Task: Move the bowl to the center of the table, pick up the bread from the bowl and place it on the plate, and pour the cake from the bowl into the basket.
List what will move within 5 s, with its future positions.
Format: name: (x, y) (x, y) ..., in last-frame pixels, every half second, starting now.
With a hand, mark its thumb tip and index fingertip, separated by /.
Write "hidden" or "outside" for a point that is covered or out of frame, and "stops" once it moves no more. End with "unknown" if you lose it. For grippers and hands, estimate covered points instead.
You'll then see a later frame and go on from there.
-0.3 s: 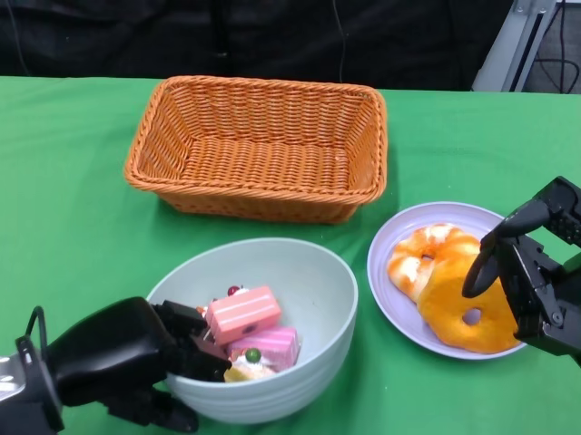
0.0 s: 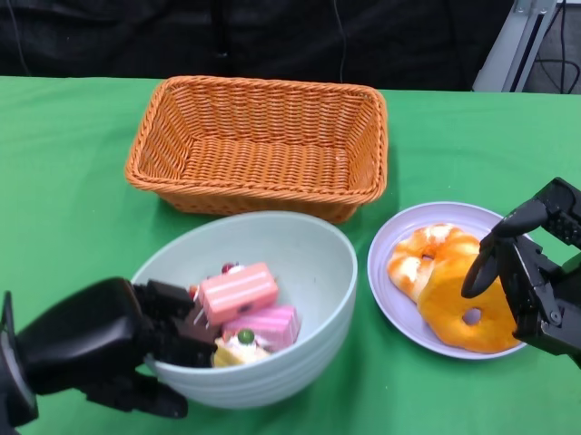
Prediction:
pale blue bowl: (245, 309) (256, 250) (266, 191) (283, 134) (331, 95) (361, 54) (360, 31) (332, 40) (306, 50) (313, 53) (337, 11)
salmon striped cake: (238, 292) (247, 238) (257, 184) (273, 133) (318, 100) hidden (318, 118) (282, 121) hidden hidden (244, 140)
bright pink striped cake: (261, 328) (273, 270) (285, 213) (297, 162) hidden hidden hidden hidden (284, 154) stops
yellow cake: (241, 356) (251, 297) (261, 237) (271, 185) hidden hidden hidden hidden hidden hidden (217, 168)
brown cake with white topping: (199, 318) hidden hidden hidden hidden hidden hidden hidden (271, 182) stops
left robot hand: (183, 409)/(212, 362) (204, 351)/(227, 296) (226, 293)/(242, 229) (254, 236)/(264, 163) (312, 192)/(313, 105) (360, 122)/(332, 36) (365, 42)/(304, 2) (330, 4)/(264, 4) (293, 0)/(243, 23) (292, 0)/(247, 18) (334, 0)/(268, 0)
right robot hand: (501, 242)/(467, 294) (485, 255)/(455, 305) (469, 269)/(444, 316) (454, 281)/(433, 328) (443, 297)/(428, 340) (437, 308)/(425, 349) (437, 314)/(426, 355) (439, 319)/(428, 360) stops

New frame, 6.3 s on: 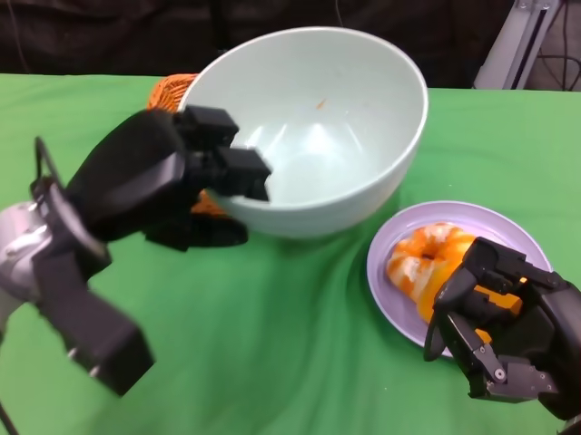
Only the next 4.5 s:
pale blue bowl: (302, 131) (267, 239) (241, 294) (233, 302) (228, 312) stops
left robot hand: (244, 235)/(266, 198) (190, 324)/(213, 307) (161, 369)/(186, 357) (162, 382)/(204, 358) (155, 410)/(230, 299) (161, 346)/(208, 227) (144, 270)/(163, 213) (120, 227)/(124, 215) (102, 229)/(106, 220) (98, 229)/(102, 223)
right robot hand: (439, 314)/(428, 358) (438, 312)/(428, 355) (437, 310)/(428, 354) (437, 310)/(428, 353) (439, 307)/(430, 350) (466, 289)/(453, 329) (508, 266)/(493, 306) (542, 249)/(526, 290) (550, 247)/(535, 286) (548, 248)/(533, 287)

